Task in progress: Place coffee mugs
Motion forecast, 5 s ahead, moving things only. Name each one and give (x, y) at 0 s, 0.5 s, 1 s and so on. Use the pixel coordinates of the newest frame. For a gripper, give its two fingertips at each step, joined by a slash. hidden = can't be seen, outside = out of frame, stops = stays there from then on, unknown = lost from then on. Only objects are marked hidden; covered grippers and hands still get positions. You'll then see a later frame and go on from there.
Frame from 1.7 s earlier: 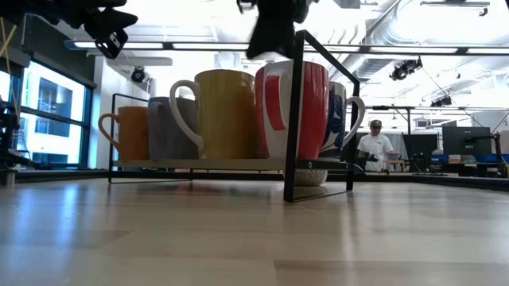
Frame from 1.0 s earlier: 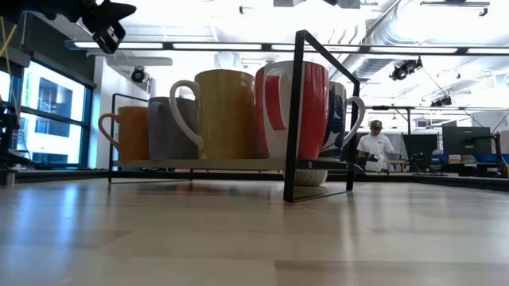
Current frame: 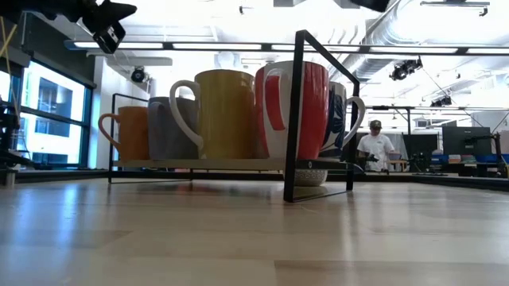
red and white mug: (291, 110) (291, 110) (291, 110) (291, 110) (289, 110) (285, 110) (280, 110) stops
robot's right gripper: outside (354, 33)/(354, 35) (348, 71)/(348, 71) (337, 72)/(337, 73) (327, 79)/(328, 79) (320, 84)/(321, 85) (318, 86)/(319, 86) (356, 104)/(357, 104) (341, 105)/(342, 105) (333, 105)/(334, 105) (360, 110)/(360, 110)

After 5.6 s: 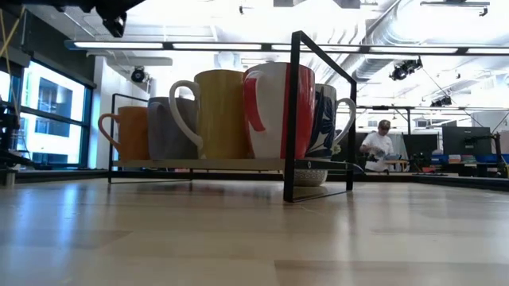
robot's right gripper: outside outside outside (351, 2)/(350, 4) (351, 7)/(350, 8) (354, 29)/(353, 31) (355, 34)/(354, 35) stops

